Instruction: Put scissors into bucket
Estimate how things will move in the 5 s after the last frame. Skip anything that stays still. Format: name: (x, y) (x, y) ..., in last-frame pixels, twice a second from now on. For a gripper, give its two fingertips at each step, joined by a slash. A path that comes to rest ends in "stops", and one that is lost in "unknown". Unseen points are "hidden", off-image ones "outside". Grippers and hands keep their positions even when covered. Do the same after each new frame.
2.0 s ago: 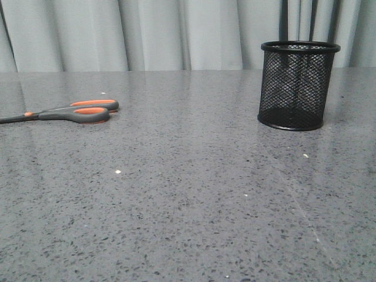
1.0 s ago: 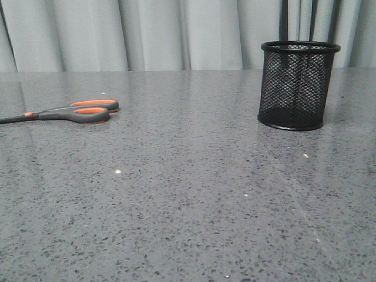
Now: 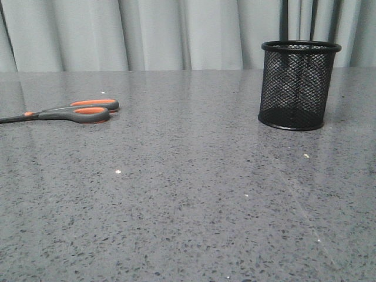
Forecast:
grey and orange scissors: (66, 113) (66, 113) (66, 113) (66, 113) (66, 113) (66, 113) (66, 113) (66, 113) (67, 92) (69, 56) hidden
robot's left gripper: outside outside outside outside (47, 49)/(44, 62) (36, 76)/(26, 88) (36, 100)/(24, 112) (45, 106)/(36, 117) (45, 110)/(39, 117) (48, 89)/(46, 95) outside

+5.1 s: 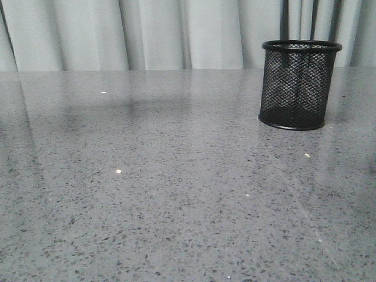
grey and orange scissors: hidden hidden hidden hidden hidden hidden (327, 1) (326, 12) (302, 19) (311, 34) (329, 47)

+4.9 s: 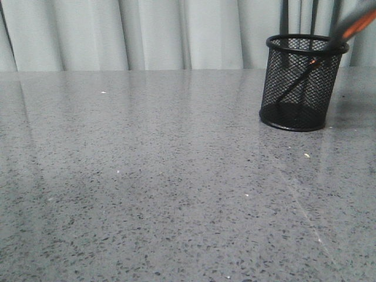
grey and orange scissors: (330, 47) (327, 46) (323, 44) stops

